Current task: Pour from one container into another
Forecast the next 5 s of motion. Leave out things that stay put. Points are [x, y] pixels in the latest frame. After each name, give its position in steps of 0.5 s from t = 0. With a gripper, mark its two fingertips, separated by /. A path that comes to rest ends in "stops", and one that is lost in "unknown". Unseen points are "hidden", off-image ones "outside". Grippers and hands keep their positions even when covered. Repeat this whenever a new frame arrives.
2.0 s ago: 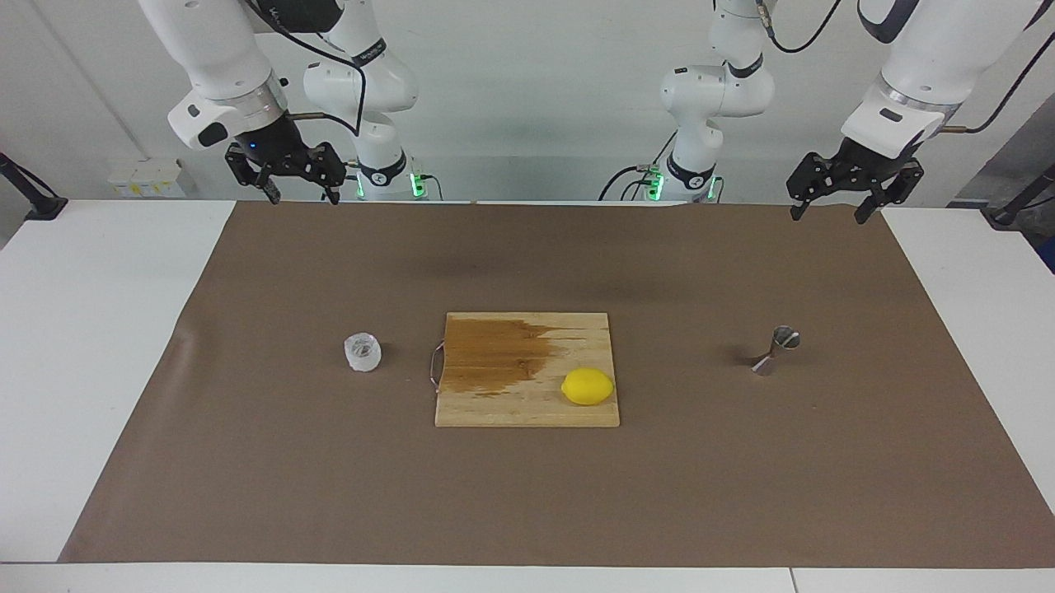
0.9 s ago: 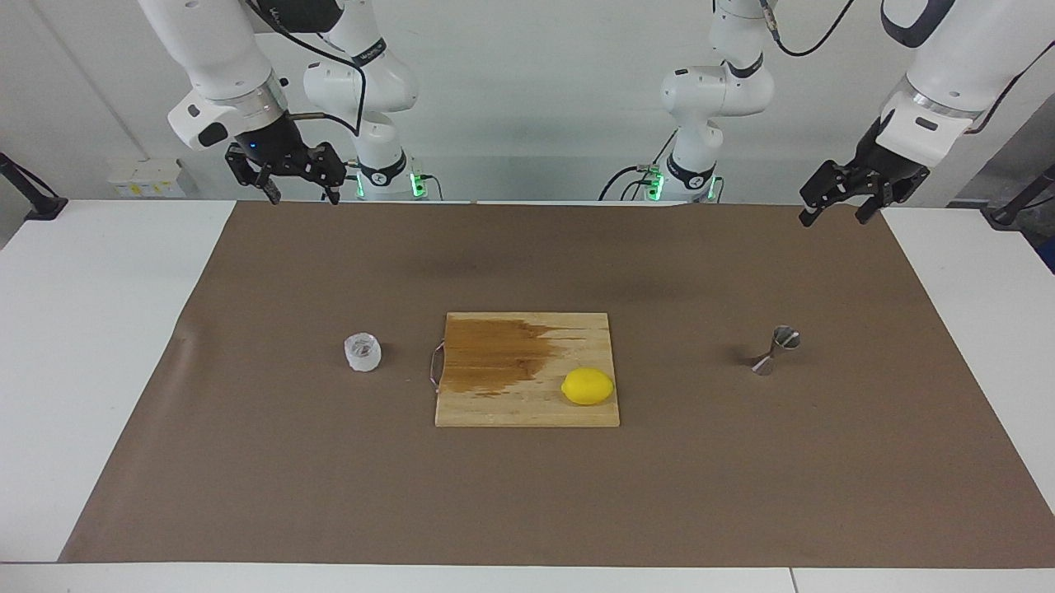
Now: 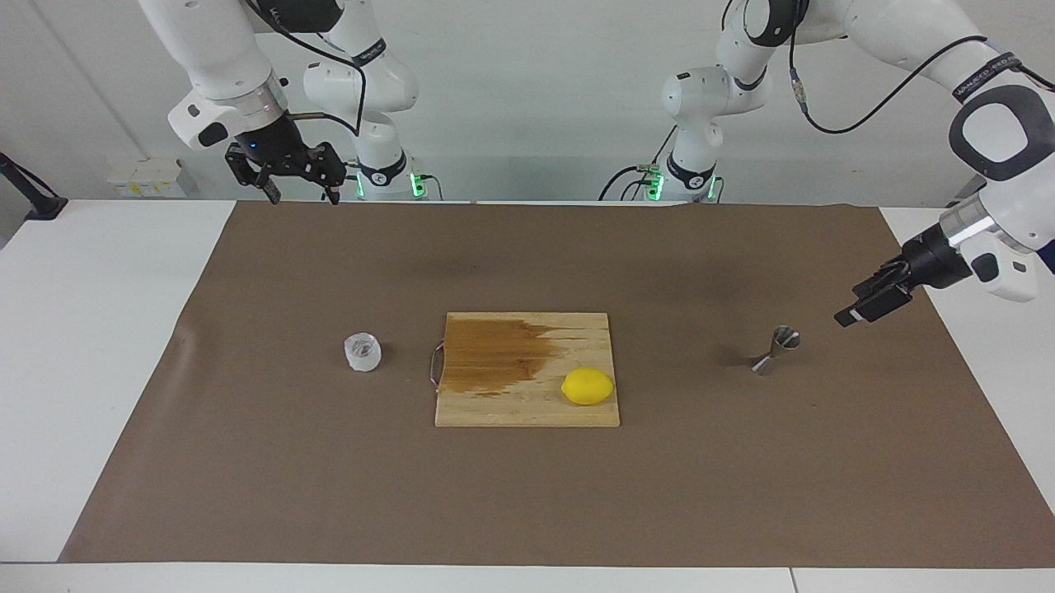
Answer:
robot's left gripper: [844, 319]/[860, 293] [886, 375]/[873, 331] [885, 396]/[861, 349] [860, 401]/[834, 357] [826, 379]/[803, 337] [807, 374]/[783, 333] [796, 376]/[770, 336] [789, 376]/[762, 338] [789, 372]/[760, 336] [780, 369]/[762, 349] [776, 364]/[768, 355]

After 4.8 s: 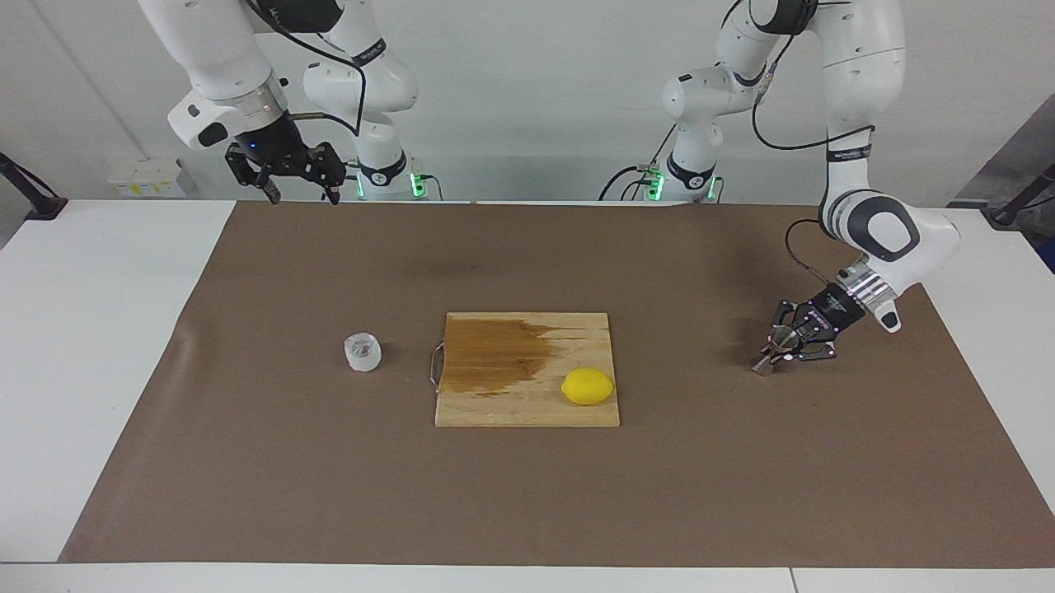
metal jigger: [775, 349] [778, 348] [727, 351] [666, 351] [601, 342] [557, 340] [529, 348] stops
robot's left gripper: [774, 364]/[767, 355] [779, 363]/[771, 354] [742, 370]/[732, 360] [670, 368]/[659, 359] [599, 357]/[589, 349] [558, 355]/[547, 348] [531, 365]/[521, 358] [526, 371]/[516, 364] [533, 375]/[511, 360] [543, 375]/[505, 349] [548, 364]/[506, 334]

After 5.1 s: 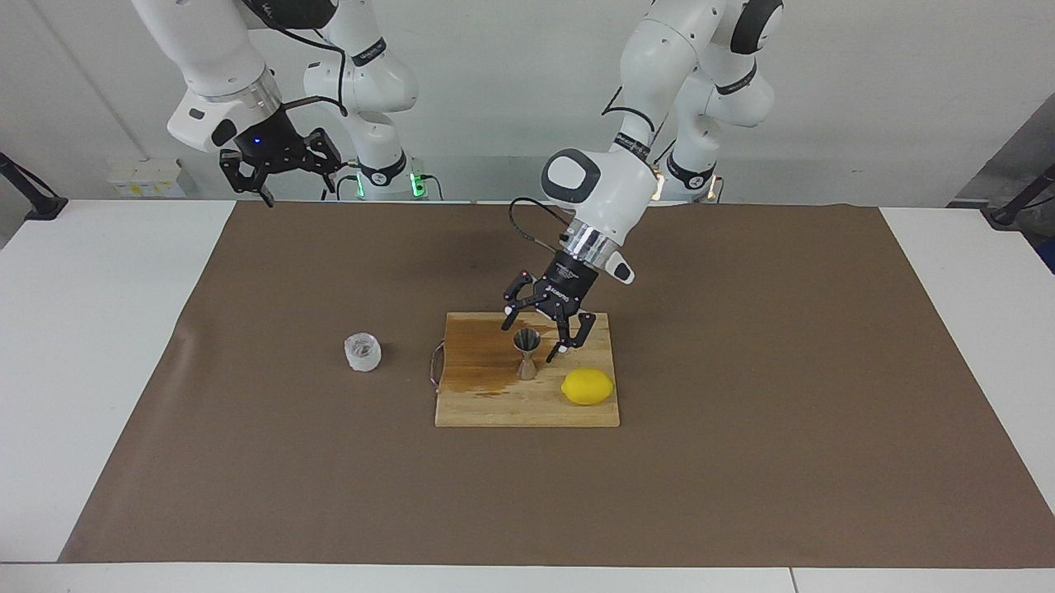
small clear glass cup: [363, 351] [363, 351] [363, 351] [363, 351] [363, 351] [363, 351] [367, 351] [388, 354] [418, 349] [467, 327] [497, 318]
robot's left gripper: [548, 363]/[506, 333] [570, 367]/[533, 328] [621, 351]/[603, 307] [665, 347]/[671, 312] [718, 329]/[754, 307] [753, 284]/[804, 276] [780, 248]/[836, 245] [795, 247]/[853, 245] stops
robot's right gripper: [274, 202]/[331, 189] [244, 235]/[293, 204] [260, 289]/[290, 249] [300, 339]/[321, 298] [336, 347]/[355, 308] [355, 366]/[372, 328] [368, 371]/[383, 337] [380, 376]/[389, 355] [424, 370]/[434, 348] [474, 347]/[484, 323] [494, 342]/[502, 321]

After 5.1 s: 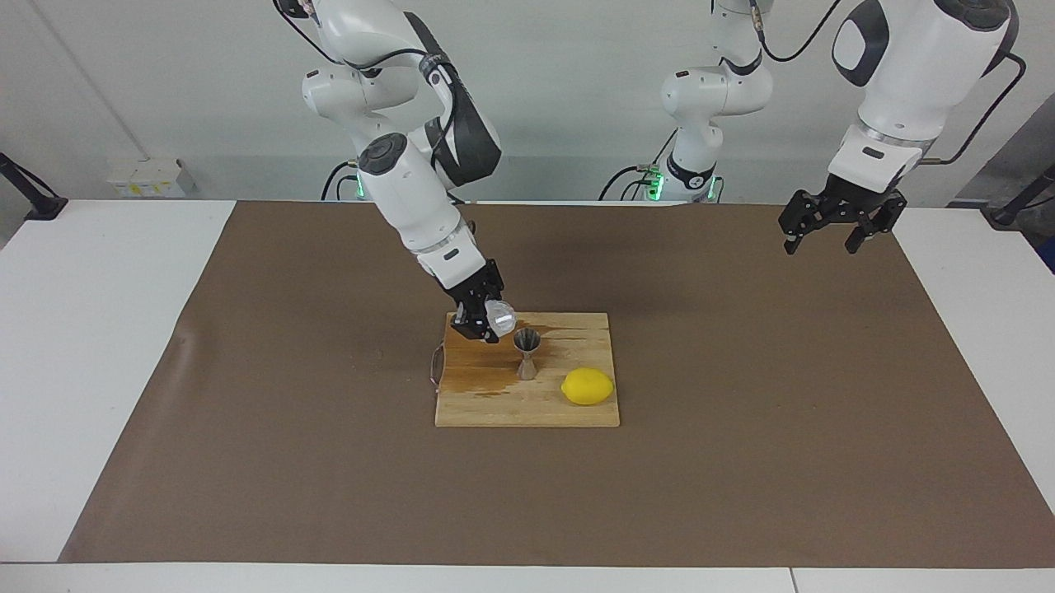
small clear glass cup: [498, 318] [503, 320] [505, 322] [507, 325] [512, 326] [490, 331] [445, 340] [399, 344] [374, 355] [364, 364] [364, 364]
robot's right gripper: [495, 342]/[503, 320] [494, 344]/[503, 325] [496, 345]/[504, 326] [498, 348]/[506, 329] [505, 348]/[515, 329] [490, 354]/[501, 333] [446, 365]/[458, 343] [401, 367]/[411, 344] [379, 371]/[388, 349] [373, 380]/[380, 360] [363, 385]/[375, 353]

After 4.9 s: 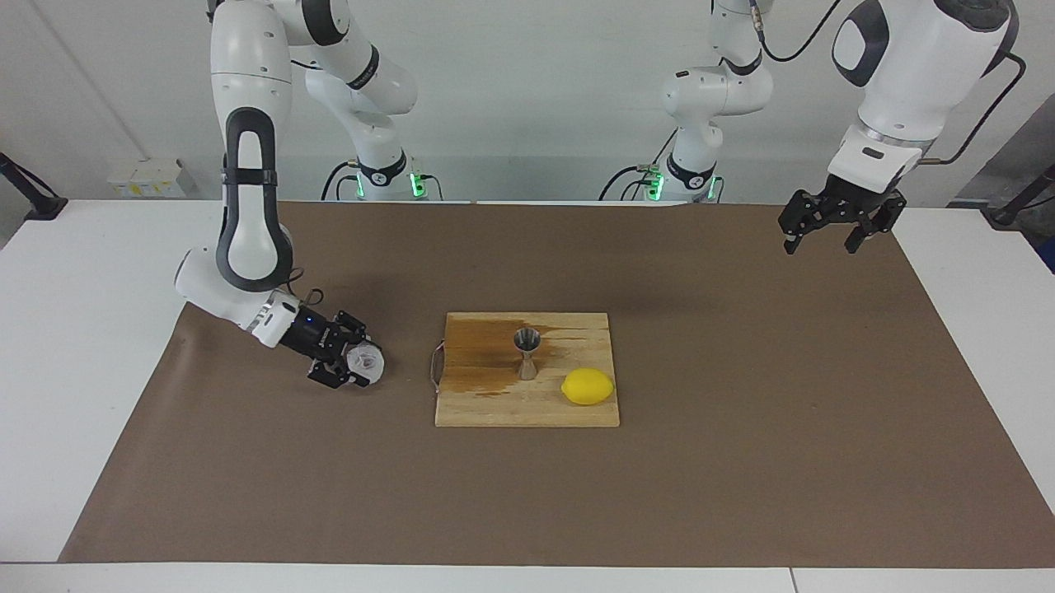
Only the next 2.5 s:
robot's right gripper: [370, 383]/[380, 355] [325, 364]/[339, 326] [313, 346]/[336, 305] [305, 333]/[342, 299] [331, 297]/[379, 280] [306, 239]/[361, 241]

